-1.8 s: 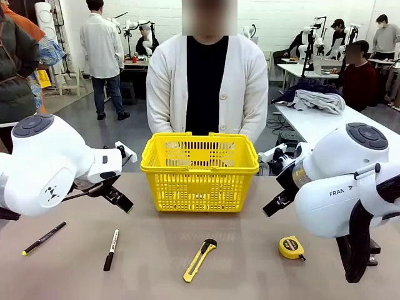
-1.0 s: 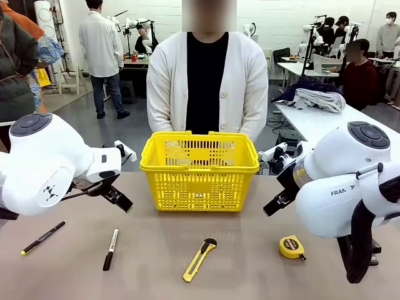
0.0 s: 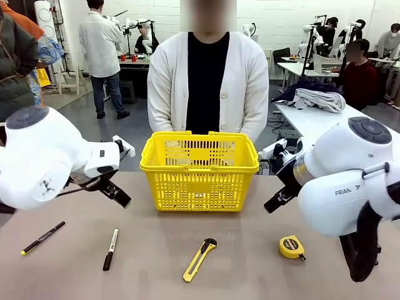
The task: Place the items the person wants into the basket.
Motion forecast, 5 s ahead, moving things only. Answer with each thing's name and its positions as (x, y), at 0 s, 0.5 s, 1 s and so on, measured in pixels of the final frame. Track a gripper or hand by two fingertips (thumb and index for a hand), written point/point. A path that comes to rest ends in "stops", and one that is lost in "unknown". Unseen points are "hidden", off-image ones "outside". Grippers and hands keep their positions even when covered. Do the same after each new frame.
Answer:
robot's left gripper: (127, 204)/(107, 190) (103, 154)/(81, 135) (99, 134)/(77, 114) (98, 133)/(76, 114) (34, 131)/(46, 122) outside outside outside stops
robot's right gripper: (288, 194)/(267, 208) (317, 157)/(292, 176) (323, 122)/(294, 141) (322, 124)/(295, 143) (346, 129)/(346, 141) outside outside stops

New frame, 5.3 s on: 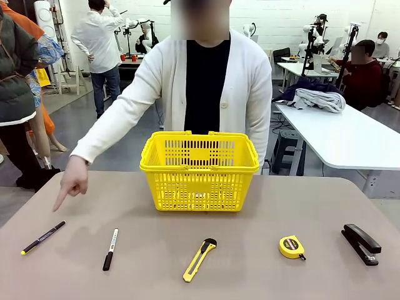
hand on the left: (83, 193)/(53, 211) (81, 199)/(52, 216) (86, 197)/(57, 213) (87, 199)/(58, 215) (88, 199)/(59, 216) (98, 190)/(73, 203) (133, 158)/(124, 162) outside outside outside outside
robot's left gripper: outside outside outside (29, 205)/(19, 189) (35, 222)/(24, 207) (36, 222)/(26, 207) (43, 241)/(30, 225) (53, 243)/(38, 228) (56, 242)/(43, 231) (55, 239)/(47, 232) (52, 237)/(49, 235)

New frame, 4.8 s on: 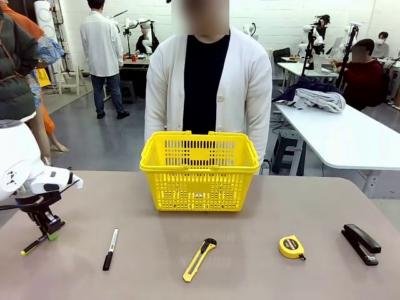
black pen with yellow end: (43, 238) (44, 238) (25, 202) (12, 168) (22, 160) (77, 146) (133, 132) (178, 122) (182, 127) (186, 133) (189, 142)
robot's left gripper: (52, 236)/(50, 235) (52, 237)/(50, 235) (32, 211)/(31, 209) (15, 167)/(14, 165) (15, 166)/(14, 163) (39, 147)/(39, 144) (144, 115)/(145, 112) (183, 126)/(184, 124) (191, 137)/(191, 135) stops

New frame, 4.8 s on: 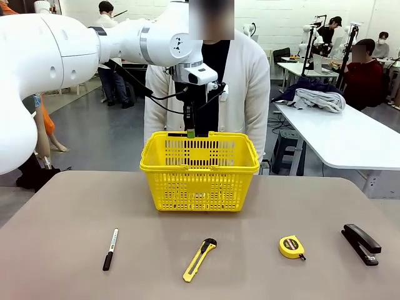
black pen with yellow end: (189, 136) (189, 152) (189, 168) (189, 183) (189, 196) stops
robot's left gripper: (192, 137)/(192, 135) (192, 152)/(193, 151) (193, 169)/(193, 167) (192, 177)/(193, 171) (192, 176)/(193, 167) (192, 176)/(194, 167) (189, 164)/(191, 155) (157, 127)/(157, 118) (99, 153)/(98, 140) (89, 166)/(88, 152) (90, 165)/(88, 151)

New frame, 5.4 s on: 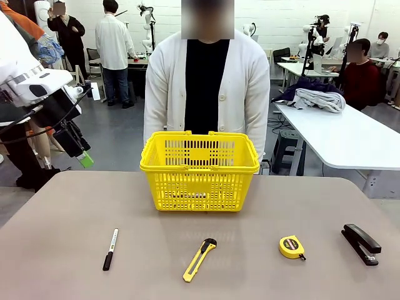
hand on the right: outside outside outside outside outside outside (277, 184)/(288, 204) (281, 202)/(293, 227) (280, 203)/(291, 229) (277, 200)/(288, 226) (275, 199)/(286, 224)
robot's left gripper: (90, 165)/(88, 151) (21, 135)/(37, 123) outside outside stops
robot's right gripper: outside outside outside outside outside outside outside outside outside (397, 150)/(388, 151) (340, 181)/(317, 181)

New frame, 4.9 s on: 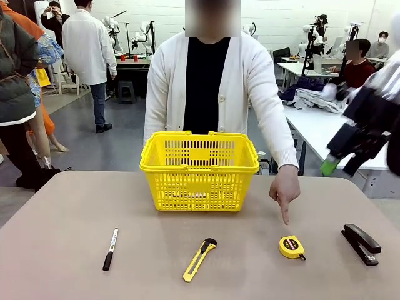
yellow tape measure: (291, 247) (291, 247) (291, 247) (291, 247) (291, 247) (291, 247) (291, 247) (291, 247) (291, 247) (299, 232) (321, 183)
hand on the right: (275, 199)/(287, 224) (274, 199)/(284, 223) (274, 199)/(286, 223) (272, 195)/(281, 218) (262, 181)/(268, 192) outside outside outside outside outside outside
robot's right gripper: (348, 174)/(326, 173) (333, 190)/(306, 195) (334, 190)/(308, 196) (329, 196)/(303, 203) (312, 221)/(285, 229) (307, 235)/(281, 244) (306, 240)/(281, 250) (298, 248)/(282, 255) (298, 247)/(282, 255) (303, 237)/(287, 244) (331, 175)/(311, 180)

